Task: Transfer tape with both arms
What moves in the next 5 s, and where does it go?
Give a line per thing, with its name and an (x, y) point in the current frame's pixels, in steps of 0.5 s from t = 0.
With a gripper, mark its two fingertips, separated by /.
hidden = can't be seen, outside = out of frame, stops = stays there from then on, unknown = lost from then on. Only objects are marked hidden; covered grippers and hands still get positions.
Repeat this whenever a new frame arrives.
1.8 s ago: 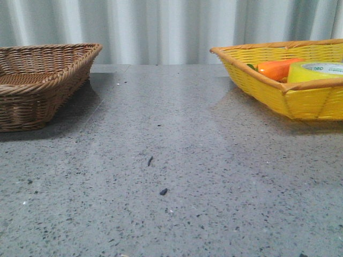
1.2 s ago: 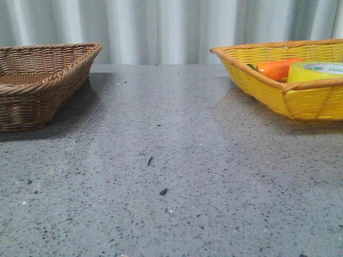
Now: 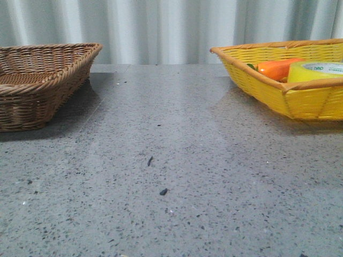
yellow tape roll: (326, 83) (326, 83) (326, 83) (326, 83) (326, 83) (326, 83) hidden hidden (192, 61) (190, 91) (190, 91)
right black gripper: outside outside outside outside outside (295, 60)/(326, 63) outside outside (155, 57)/(171, 55) outside outside

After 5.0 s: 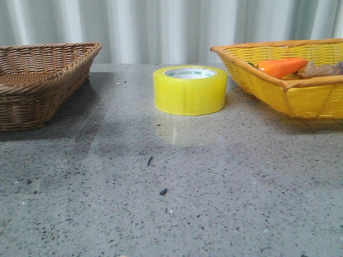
yellow tape roll: (190, 91) (190, 91) (190, 91) (191, 83) (197, 42) (128, 56) (60, 70) (5, 81) stops
left black gripper: outside outside outside (153, 77)/(184, 71) (163, 34)/(178, 30) outside outside outside outside outside outside

